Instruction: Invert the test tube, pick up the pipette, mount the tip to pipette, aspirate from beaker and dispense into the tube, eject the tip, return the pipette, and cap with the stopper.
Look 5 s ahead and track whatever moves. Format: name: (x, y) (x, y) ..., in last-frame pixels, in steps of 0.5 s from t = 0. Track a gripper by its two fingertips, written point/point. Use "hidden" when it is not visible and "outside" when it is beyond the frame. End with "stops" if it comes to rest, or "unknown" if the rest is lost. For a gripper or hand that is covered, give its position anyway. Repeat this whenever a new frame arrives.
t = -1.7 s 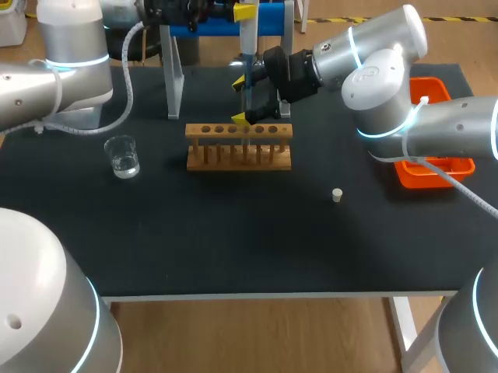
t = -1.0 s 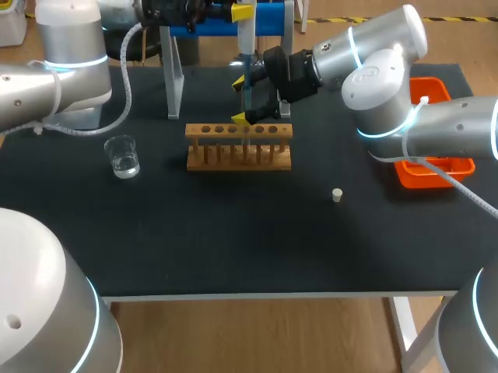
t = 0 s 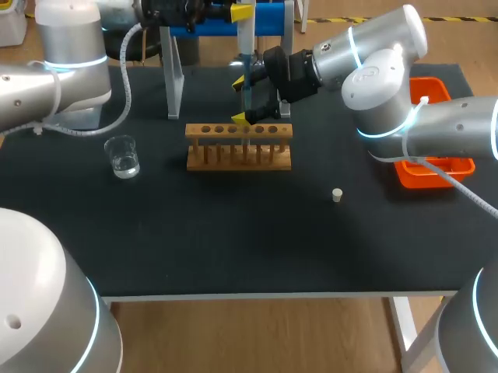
robot's right gripper: (231, 120)/(231, 91) (238, 118)/(238, 89) (262, 109)/(263, 79) (282, 81)/(286, 51) (302, 43)/(306, 15) outside outside outside outside outside outside

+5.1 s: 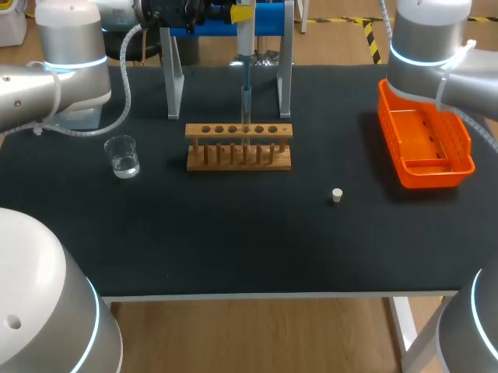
robot's right gripper: outside outside outside outside outside outside (299, 31)/outside (288, 77)/(286, 44) (270, 98)/(269, 68) (250, 111)/(250, 83) (235, 112)/(236, 85)

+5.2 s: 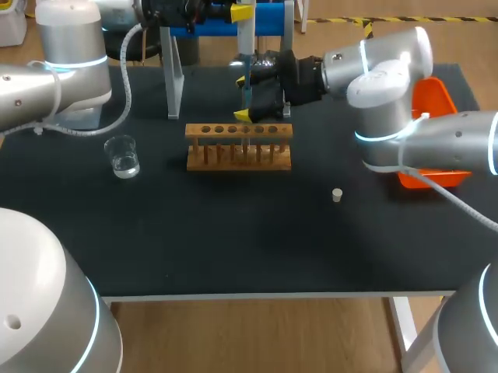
white and blue pipette with tip: (246, 37) (246, 37) (246, 37) (246, 37) (246, 37) (246, 37) (246, 37) (246, 34) (245, 33) (246, 30) (247, 25)
robot's left gripper: (255, 0)/(253, 7) (255, 0)/(253, 7) (255, 0)/(253, 7) (255, 0)/(253, 7) (255, 0)/(253, 7) (255, 0)/(253, 7) outside/(254, 6) outside/(253, 3) outside/(252, 3) outside outside
robot's right gripper: (233, 115)/(234, 87) (227, 124)/(230, 95) (225, 124)/(229, 96) (224, 124)/(227, 96) (224, 123)/(226, 96) stops

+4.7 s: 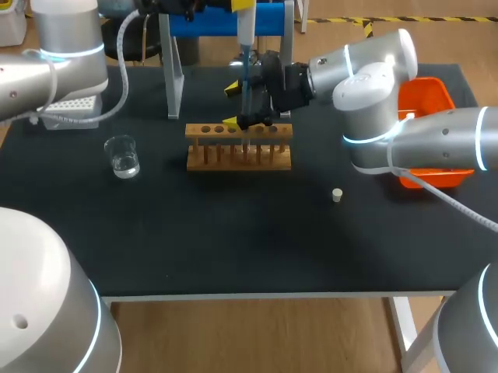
white and blue pipette with tip: (246, 28) (249, 23) (251, 18) (254, 13) (251, 5) (224, 19) (208, 60) (230, 102) (243, 114) stops
robot's left gripper: outside outside outside outside outside outside (216, 26)/(214, 34) (241, 70)/(242, 79) (252, 81)/(254, 90) stops
robot's right gripper: (221, 123)/(223, 95) (221, 123)/(223, 95) (221, 123)/(223, 95) (221, 123)/(223, 95) (221, 123)/(223, 95) (221, 123)/(223, 95) (221, 123)/(223, 95) (221, 123)/(223, 95) (221, 123)/(223, 95) (221, 123)/(223, 95) (239, 124)/(240, 97)

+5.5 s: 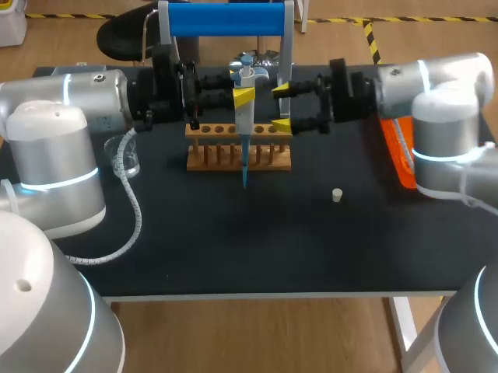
white and blue pipette with tip: (245, 115) (245, 115) (245, 115) (245, 115) (245, 115) (245, 115) (245, 115) (245, 114) (246, 113) (276, 104) (303, 96)
robot's left gripper: (253, 80)/(255, 88) (253, 80)/(255, 88) (253, 80)/(255, 88) (253, 80)/(255, 88) (253, 80)/(255, 88) (253, 80)/(255, 88) (253, 80)/(255, 88) (253, 79)/(255, 88) (252, 72)/(257, 96) (251, 69)/(257, 100) (251, 69)/(257, 100)
robot's right gripper: (270, 124)/(270, 96) (289, 137)/(284, 105) (278, 133)/(272, 101) (255, 127)/(249, 96) (241, 123)/(236, 94) (234, 119)/(230, 97) (229, 114)/(226, 101) (228, 113)/(226, 105) (230, 113)/(227, 104) (258, 108)/(254, 99) (292, 96)/(287, 88)

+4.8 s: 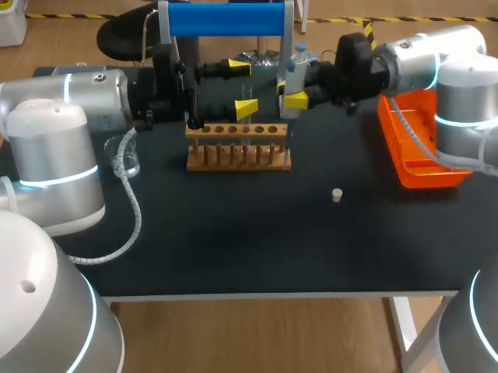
white and blue pipette with tip: (293, 99) (308, 94) (316, 92) (373, 75) (437, 56) (469, 51) (472, 50) (475, 49) (479, 48) stops
robot's right gripper: (282, 100)/(277, 92) (292, 95)/(286, 87) (306, 93)/(301, 85) (367, 77)/(360, 68) (428, 56)/(422, 48) (463, 48)/(457, 40) (476, 46)/(469, 38) (478, 44)/(472, 36) (473, 45)/(467, 37) stops

